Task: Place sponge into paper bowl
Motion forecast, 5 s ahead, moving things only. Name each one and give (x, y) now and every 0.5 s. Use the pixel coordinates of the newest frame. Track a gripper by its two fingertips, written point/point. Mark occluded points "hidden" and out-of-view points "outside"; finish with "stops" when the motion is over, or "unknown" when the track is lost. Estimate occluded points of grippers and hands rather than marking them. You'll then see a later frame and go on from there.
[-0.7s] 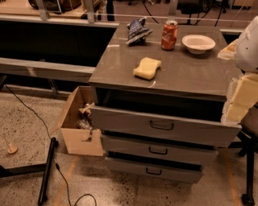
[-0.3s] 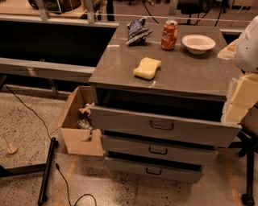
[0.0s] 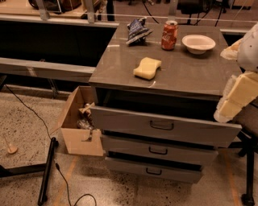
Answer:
robot gripper: (220, 118)/(223, 54) (196, 93)/(219, 49) (167, 77)/(202, 48) (149, 66)/(187, 44) (140, 64)/(181, 45) (136, 65)/(177, 49) (132, 66)/(172, 54) (129, 70)/(168, 59) (127, 74)/(167, 63) (126, 76)/(166, 66) (129, 76)/(163, 68)

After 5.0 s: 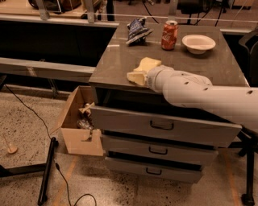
yellow sponge: (147, 68) (147, 68) (147, 68) (151, 65) (171, 43) (180, 39) (187, 32) (192, 25) (196, 23) (201, 28) (203, 29)
robot gripper: (129, 76)/(163, 68) (132, 74)/(160, 69) (136, 73)/(156, 70) (140, 70)/(160, 67) (158, 48)/(179, 45) (167, 44)/(188, 42) (173, 36)/(195, 35) (178, 29)/(200, 28) (182, 25)/(204, 25) (187, 29)/(208, 29) (189, 29)/(212, 31)

